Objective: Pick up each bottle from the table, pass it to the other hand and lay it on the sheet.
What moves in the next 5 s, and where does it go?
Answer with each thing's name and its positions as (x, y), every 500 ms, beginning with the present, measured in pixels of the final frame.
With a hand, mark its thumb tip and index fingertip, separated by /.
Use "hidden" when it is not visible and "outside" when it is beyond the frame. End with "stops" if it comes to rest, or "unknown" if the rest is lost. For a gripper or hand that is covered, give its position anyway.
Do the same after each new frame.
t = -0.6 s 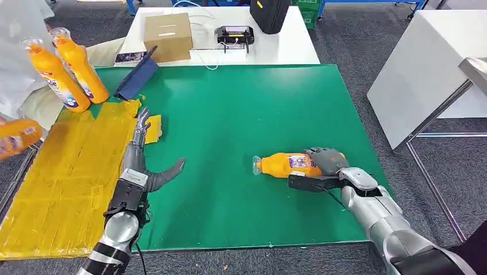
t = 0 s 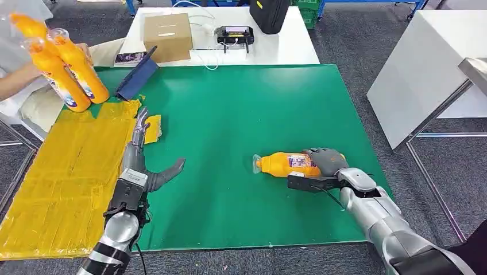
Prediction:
orange bottle with clear cap: (300, 165) (299, 147) (298, 130) (287, 125) (245, 135) (203, 153) (189, 162) (187, 163) (189, 163) (191, 163) (148, 137)
orange bottle with clear cap: (45, 44) (63, 47) (81, 50) stops
left robot hand: (183, 160)/(145, 109) (193, 170)/(162, 117) (203, 181)/(179, 125) (205, 182)/(187, 124) (209, 181)/(190, 123) (209, 178)/(191, 115) (208, 176)/(190, 110) (207, 177)/(190, 112) (208, 176)/(200, 137) (210, 174)/(204, 144) (177, 151)/(179, 121)
right robot hand: (307, 176)/(304, 151) (300, 164)/(311, 135) (293, 151)/(318, 118) (279, 150)/(308, 117) (245, 161)/(263, 125) (211, 178)/(219, 142) (199, 185)/(204, 151) (197, 186)/(202, 153) (198, 187)/(203, 155) (199, 188)/(206, 155) (226, 177)/(261, 123)
human hand: (74, 47)/(88, 52) (71, 55)/(85, 61) (68, 64)/(83, 70) (66, 67)/(81, 73) (65, 69)/(81, 75) (65, 70)/(81, 76) stops

